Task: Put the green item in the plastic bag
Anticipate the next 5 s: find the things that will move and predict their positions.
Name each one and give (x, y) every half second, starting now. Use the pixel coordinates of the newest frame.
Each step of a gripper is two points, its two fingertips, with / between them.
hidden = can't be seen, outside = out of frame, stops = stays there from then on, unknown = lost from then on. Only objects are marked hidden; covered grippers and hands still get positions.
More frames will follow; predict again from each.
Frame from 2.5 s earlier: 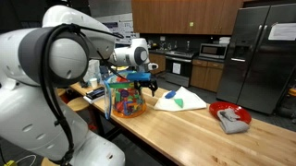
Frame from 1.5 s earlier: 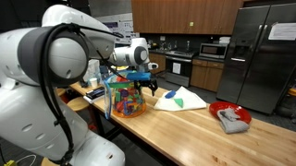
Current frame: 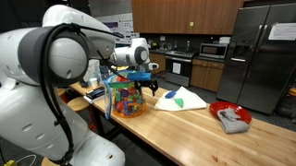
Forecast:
gripper: (154, 97)/(142, 96) (165, 97)/(153, 96) (175, 93)/(163, 92) (182, 89)/(170, 88) (185, 87)/(173, 87) (185, 87)/(173, 87) (185, 90)/(173, 89) (185, 90)/(174, 90) (184, 92)/(172, 92) (182, 98)/(172, 98) (186, 99)/(176, 98)

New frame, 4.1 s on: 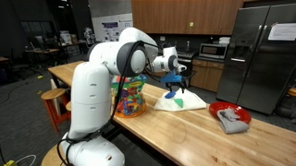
green triangular block: (179, 102) (179, 102) (179, 102) (177, 103) (174, 105) (174, 105) (174, 105) (174, 105) (173, 105) (174, 101) (175, 93)
gripper: (183, 93)/(172, 93) (182, 99)/(172, 98) (186, 99)/(176, 98) (185, 101)/(176, 99) (182, 102)/(173, 100) (181, 102)/(171, 100) (179, 104)/(169, 102) (177, 104)/(168, 103) (175, 104)/(171, 104) (177, 101)/(172, 101) (178, 92)/(174, 92)

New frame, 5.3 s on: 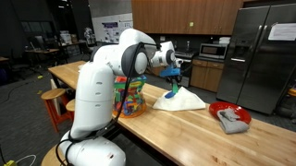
green triangular block: (175, 88) (174, 78) (171, 70) (166, 66) (165, 66) (157, 65) (143, 65) (134, 70) (131, 77) (132, 79) (132, 79)
gripper: (178, 87)/(174, 87) (178, 77)/(173, 77) (174, 68)/(169, 69) (169, 64)/(165, 65) (168, 64)/(163, 65) (160, 63)/(156, 64) (145, 63)/(141, 64) (135, 67)/(131, 68) (135, 75)/(131, 77) (137, 78)/(131, 79) (139, 75)/(129, 77)

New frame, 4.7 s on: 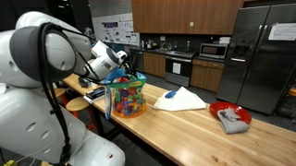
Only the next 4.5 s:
gripper: (137, 77)/(130, 79) (139, 73)/(130, 75) (145, 71)/(136, 71) (152, 72)/(145, 70) (168, 72)/(160, 70) (184, 77)/(173, 77) (180, 82)/(168, 83) (181, 82)/(169, 84) (183, 82)/(171, 84) (183, 82)/(171, 84)

